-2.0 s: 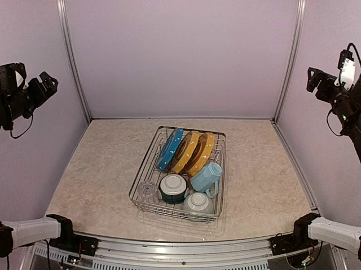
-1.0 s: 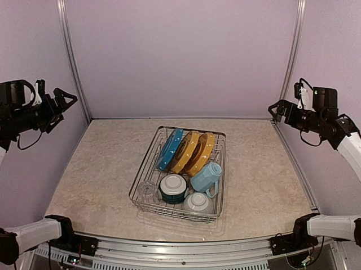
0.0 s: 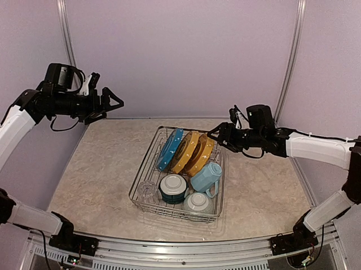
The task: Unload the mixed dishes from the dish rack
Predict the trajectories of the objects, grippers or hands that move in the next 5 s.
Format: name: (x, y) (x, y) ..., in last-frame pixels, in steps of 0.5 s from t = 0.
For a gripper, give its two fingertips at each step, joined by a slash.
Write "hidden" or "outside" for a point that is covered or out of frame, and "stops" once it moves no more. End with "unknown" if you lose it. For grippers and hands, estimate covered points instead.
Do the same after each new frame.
yellow dotted plate: (200, 154) (200, 154) (195, 154) (195, 153) (194, 152) (197, 146) (205, 135) (211, 132) (225, 121) (248, 103) (272, 127)
robot's left gripper: (107, 115)/(123, 104) (109, 104)/(125, 96) (109, 111)/(126, 105) (108, 120)/(126, 117) (105, 119)/(124, 117) (104, 119)/(123, 116) (103, 120)/(122, 116) (102, 120)/(121, 115) (102, 120)/(120, 114) (101, 119)/(119, 114) (100, 117)/(118, 111)
robot's right gripper: (208, 135)/(217, 141) (198, 142)/(206, 147) (195, 140)/(199, 143) (195, 140)/(198, 142) (193, 140)/(196, 142) (198, 133)/(201, 135) (205, 122)/(208, 125) (212, 121)/(215, 123) (216, 114)/(220, 116) (241, 85)/(245, 86) (262, 117)/(266, 117)

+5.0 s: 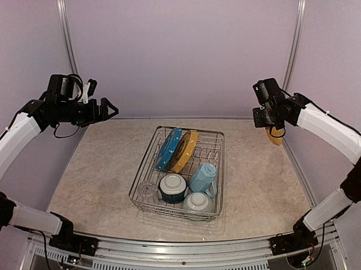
yellow dotted plate: (272, 126) (270, 142) (266, 137) (264, 135) (263, 136) (262, 137) (262, 137) (262, 137) hidden (262, 137) (262, 137)
robot's right gripper: (262, 117)/(266, 117) (260, 138)/(263, 137) (256, 131)/(259, 129) (254, 133)/(256, 131) (249, 140)/(257, 133) (247, 137)/(262, 130) (246, 137)/(265, 138) (228, 123)/(243, 129) (196, 129)/(208, 137) (188, 133)/(195, 141) (188, 135)/(190, 140)

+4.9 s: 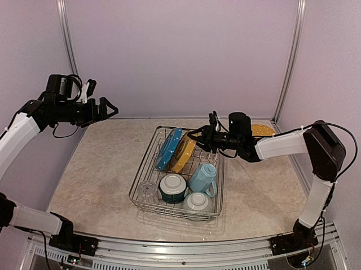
yellow dotted plate: (184, 151) (184, 151) (182, 151) (182, 149) (186, 140) (192, 134) (209, 110) (249, 111) (264, 125) (266, 129) (266, 131)
robot's right gripper: (188, 135)/(191, 140) (188, 135)/(190, 139) (188, 136)/(189, 138) (188, 135)/(188, 136) (190, 126)/(190, 126) (197, 120)/(197, 121) (214, 97)/(215, 97) (252, 95)/(252, 95) (260, 114)/(261, 115) (260, 117)/(261, 117) (255, 122)/(256, 123)

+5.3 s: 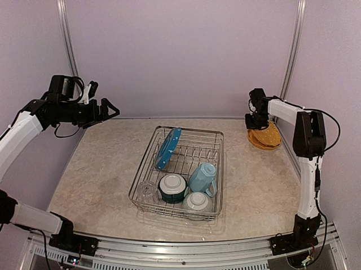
blue dotted plate: (169, 148) (169, 148) (169, 148) (169, 148) (169, 148) (169, 148) (169, 148) (168, 148) (166, 148) (166, 147) (166, 141)
robot's right gripper: (253, 128)/(253, 128) (253, 134)/(253, 134) (249, 136)/(255, 135) (242, 126)/(253, 123) (222, 121)/(235, 121) (192, 116)/(199, 123) (178, 128)/(181, 137) (174, 134)/(175, 140) (172, 134)/(172, 135) (172, 134)/(172, 135) (173, 128)/(173, 129)

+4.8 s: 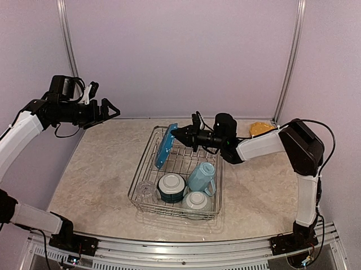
blue dotted plate: (166, 146) (168, 135) (181, 124) (209, 113) (250, 109) (271, 117) (269, 126) (269, 130) stops
robot's right gripper: (172, 132)/(172, 133) (174, 122)/(174, 122) (181, 114)/(182, 115) (207, 107)/(207, 107) (246, 100)/(247, 100) (260, 108)/(261, 108) (258, 120)/(258, 120) (257, 124)/(257, 124) (256, 126)/(256, 126) (253, 131)/(256, 131) (247, 124)/(257, 123)

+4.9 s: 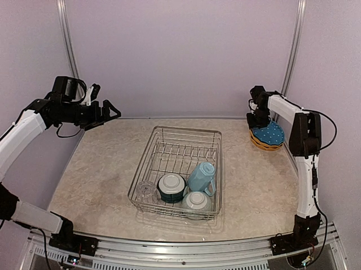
clear drinking glass: (147, 192) (147, 192) (147, 192) (147, 192) (147, 192) (147, 192) hidden hidden hidden hidden (180, 139)
robot's left gripper: (104, 122)/(120, 115) (104, 122)/(120, 115) (104, 122)/(120, 115) (104, 122)/(120, 115) (104, 122)/(120, 115) (104, 124)/(121, 116) (104, 124)/(121, 116) (104, 124)/(121, 116) (104, 124)/(121, 116) (104, 124)/(121, 116) (111, 124)/(126, 117)
robot's right gripper: (250, 128)/(258, 127) (230, 123)/(243, 120) (192, 130)/(208, 122) (138, 165)/(155, 150) (139, 187)/(153, 169) (137, 195)/(151, 175) (141, 196)/(152, 181) (140, 194)/(150, 182) (138, 183)/(148, 172) (153, 160)/(165, 154) (171, 144)/(180, 145)

